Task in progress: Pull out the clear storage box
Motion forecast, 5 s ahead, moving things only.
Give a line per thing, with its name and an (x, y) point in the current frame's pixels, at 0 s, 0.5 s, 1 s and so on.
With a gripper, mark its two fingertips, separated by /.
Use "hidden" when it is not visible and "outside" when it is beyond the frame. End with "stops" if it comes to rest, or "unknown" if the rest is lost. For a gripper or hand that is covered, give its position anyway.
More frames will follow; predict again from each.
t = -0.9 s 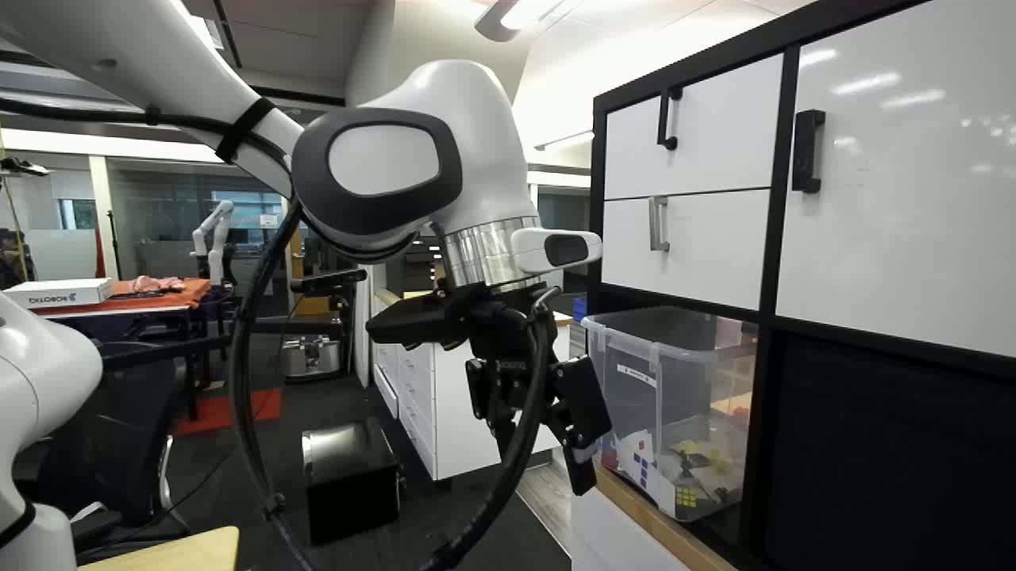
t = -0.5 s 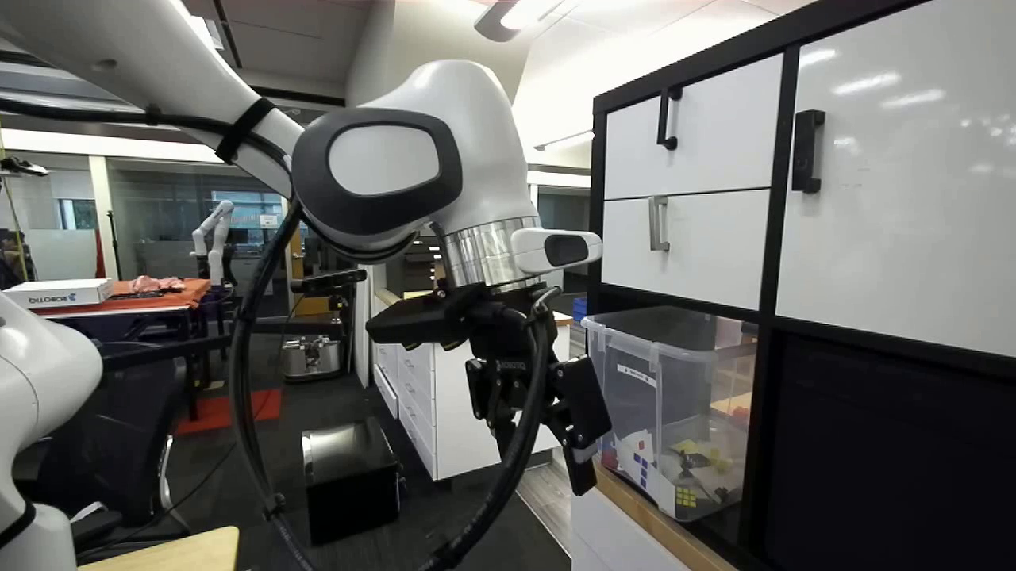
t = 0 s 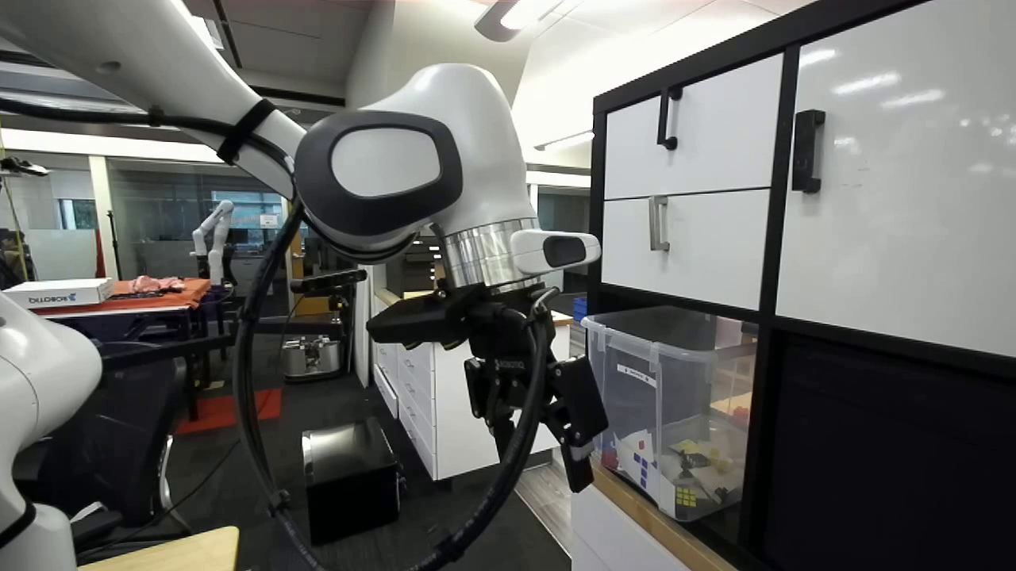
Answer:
gripper: (582, 484)/(515, 463) (571, 459)/(507, 446) (556, 429)/(497, 421) (544, 399)/(491, 394) (545, 375)/(495, 373) (564, 357)/(514, 361) (589, 348)/(539, 358) (589, 350)/(539, 360) (588, 349)/(538, 359) (596, 332)/(548, 345) (611, 313)/(565, 332)

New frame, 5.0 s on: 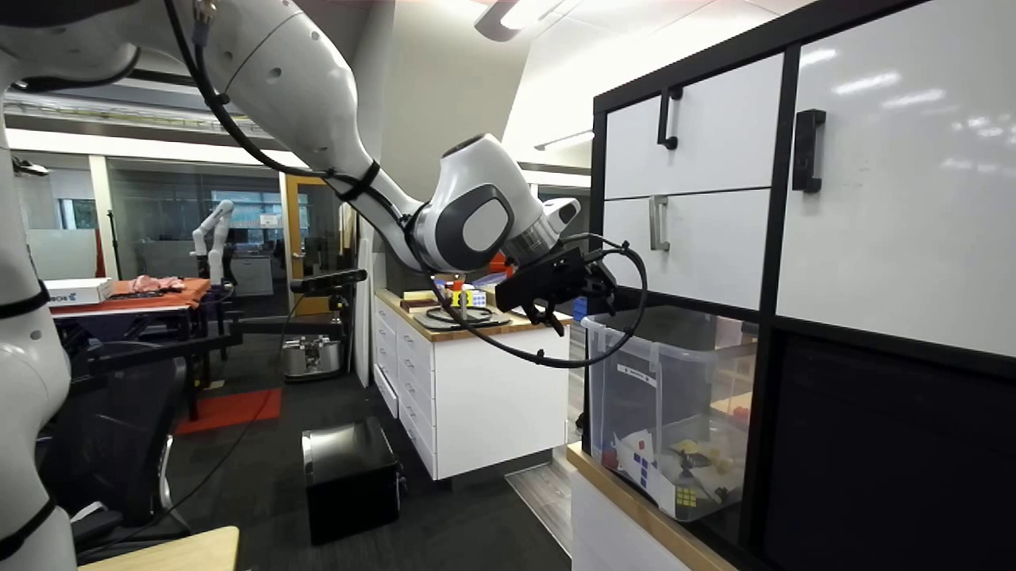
clear storage box: (673, 409) (673, 409) (673, 409) (673, 409) (673, 409) (673, 410) (669, 415) (661, 423) (654, 430) stops
gripper: (611, 313)/(565, 332) (622, 303)/(578, 326) (629, 310)/(586, 333) (639, 328)/(595, 350) (640, 340)/(598, 360) (633, 338)/(613, 349) (618, 341)/(607, 347) (596, 349)/(585, 356) (579, 354)/(566, 361) (584, 340)/(547, 360) (586, 341)/(531, 360)

